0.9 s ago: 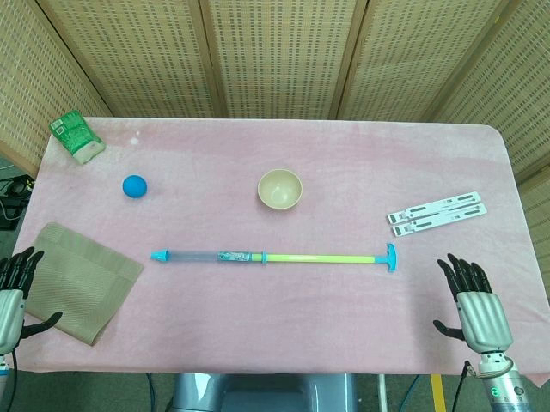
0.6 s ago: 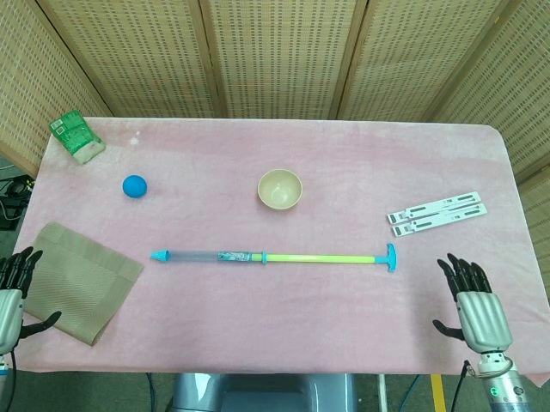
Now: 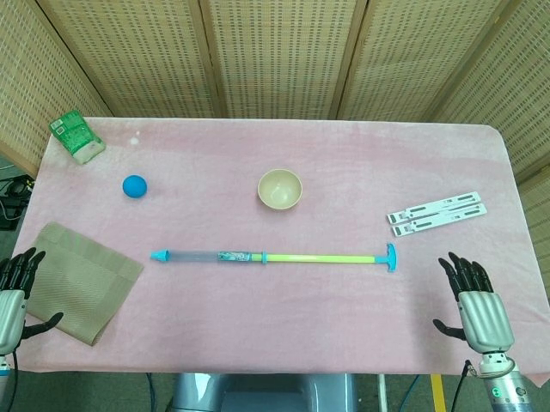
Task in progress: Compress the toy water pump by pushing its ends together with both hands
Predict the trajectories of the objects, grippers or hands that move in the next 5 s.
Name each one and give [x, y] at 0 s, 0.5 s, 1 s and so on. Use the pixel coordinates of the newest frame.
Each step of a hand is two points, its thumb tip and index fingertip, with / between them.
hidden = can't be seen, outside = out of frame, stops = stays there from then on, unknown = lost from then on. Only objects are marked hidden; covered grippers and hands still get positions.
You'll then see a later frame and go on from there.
blue and green toy water pump: [273, 257] [273, 257] [273, 257] [273, 257] [273, 257] [273, 258] [272, 254] [272, 248] [274, 242] [277, 241] [282, 242]
left hand: [62, 314]/[45, 252] [62, 313]/[43, 251] [59, 312]/[40, 251] [60, 312]/[42, 251] [61, 312]/[43, 251] [62, 312]/[45, 251] [65, 304]/[49, 242] [75, 285]/[63, 231] [100, 260]/[97, 225] [145, 260]/[146, 229] [167, 265]/[167, 241]
right hand: [434, 321]/[439, 259] [424, 294]/[426, 252] [396, 277]/[395, 251] [387, 270]/[387, 252] [381, 270]/[381, 256] [380, 268]/[380, 257] [379, 258]/[380, 248] [380, 247]/[381, 236] [382, 234]/[383, 225] [386, 234]/[387, 224] [392, 236]/[392, 225]

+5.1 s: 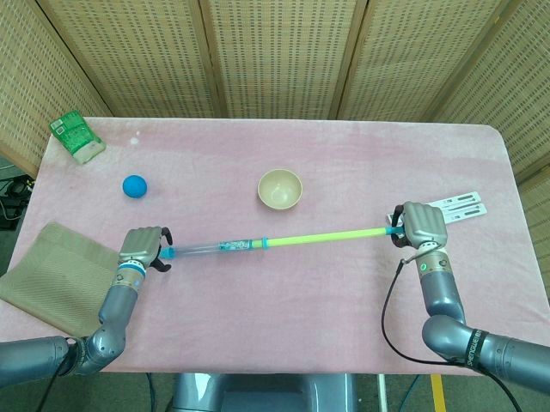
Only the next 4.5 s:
blue and green toy water pump: [283, 242] [284, 242] [285, 242] [282, 239] [284, 243] [284, 245] [287, 248] [301, 230] [302, 221] [302, 227]
left hand: [170, 266]/[170, 244] [171, 262]/[172, 245] [176, 258]/[177, 245] [181, 250]/[183, 237] [200, 252]/[202, 237] [210, 252]/[213, 238] [216, 259]/[220, 233] [197, 280]/[205, 221] [151, 291]/[153, 229] [103, 306]/[100, 244]
right hand: [393, 236]/[394, 226] [394, 237]/[394, 228] [393, 239]/[394, 229] [383, 241]/[384, 231] [369, 247]/[369, 238] [357, 251]/[356, 241] [355, 260]/[355, 249] [381, 280]/[374, 232] [406, 291]/[403, 233] [421, 303]/[422, 241]

